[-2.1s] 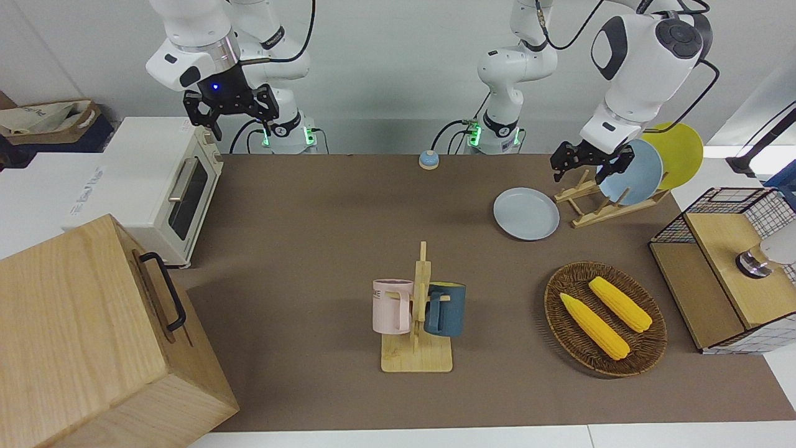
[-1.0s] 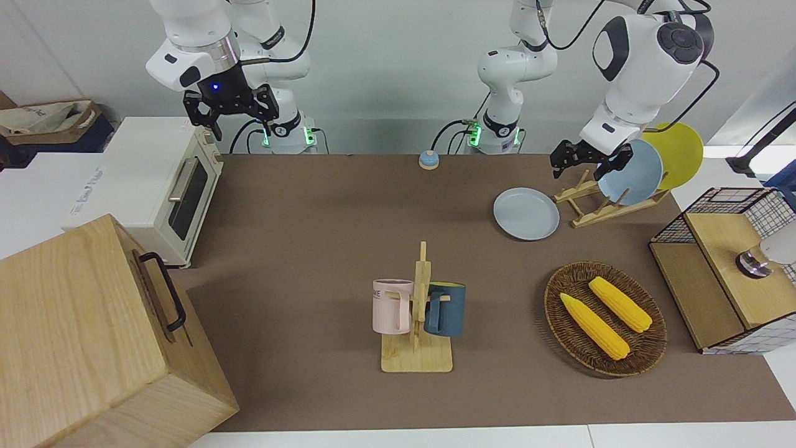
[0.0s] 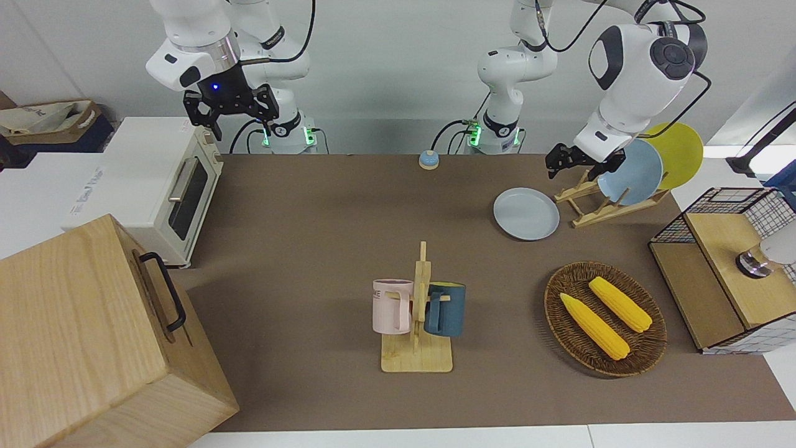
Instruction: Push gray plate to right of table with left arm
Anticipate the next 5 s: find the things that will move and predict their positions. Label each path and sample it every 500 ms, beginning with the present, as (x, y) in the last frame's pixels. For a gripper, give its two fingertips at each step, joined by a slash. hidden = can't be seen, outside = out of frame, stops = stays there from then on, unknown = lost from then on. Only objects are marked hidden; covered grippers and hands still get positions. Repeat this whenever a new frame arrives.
gray plate: (526, 213) (526, 213) (526, 213) (526, 213) (526, 213) (526, 213) (526, 213) (525, 213) (523, 213) (510, 214) (492, 215)
robot's left gripper: (551, 175)/(587, 176) (546, 184)/(580, 186) (538, 193)/(570, 195) (540, 199)/(571, 201) (544, 202)/(574, 204) (538, 204)/(568, 207) (536, 205)/(566, 208) (537, 210)/(559, 212) (548, 212)/(550, 213) (546, 213)/(547, 213) (519, 216)/(520, 216)

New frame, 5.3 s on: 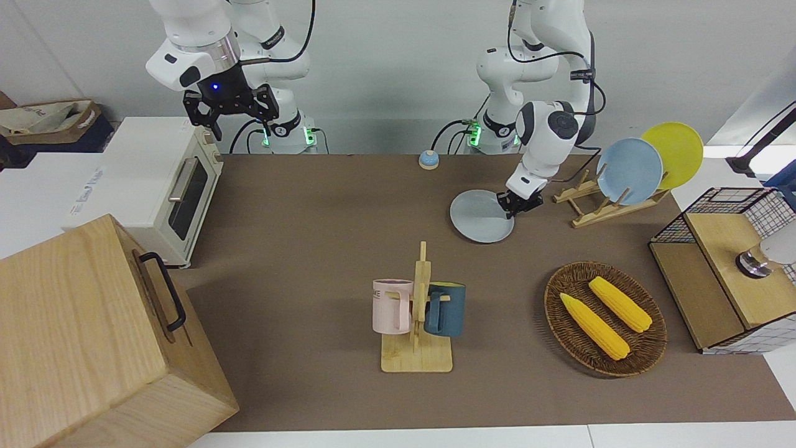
gray plate: (483, 215) (465, 215) (441, 215) (379, 217) (355, 217) (332, 216) (313, 216) (304, 217) stops
robot's left gripper: (507, 215)/(508, 215) (476, 213)/(478, 213) (435, 211)/(437, 211) (397, 210)/(398, 210) (370, 212)/(372, 211) (353, 212)/(355, 212) (341, 214)/(342, 214) (334, 216)/(336, 215) (334, 222)/(346, 220) (338, 223)/(370, 217) (406, 222)/(440, 213)

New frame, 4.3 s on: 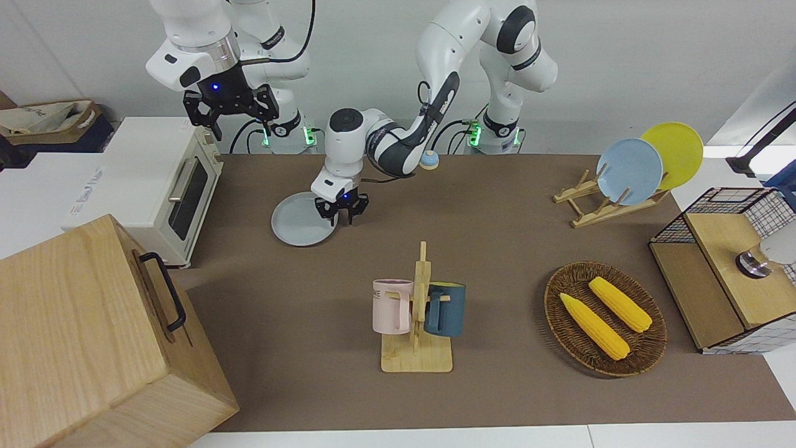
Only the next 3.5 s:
robot's left gripper: (332, 223)/(357, 220) (370, 226)/(403, 219) (453, 204)/(489, 196) (521, 172)/(559, 166) (573, 157)/(611, 154) (568, 155)/(605, 153) (562, 161)/(598, 159) (562, 161)/(598, 160)

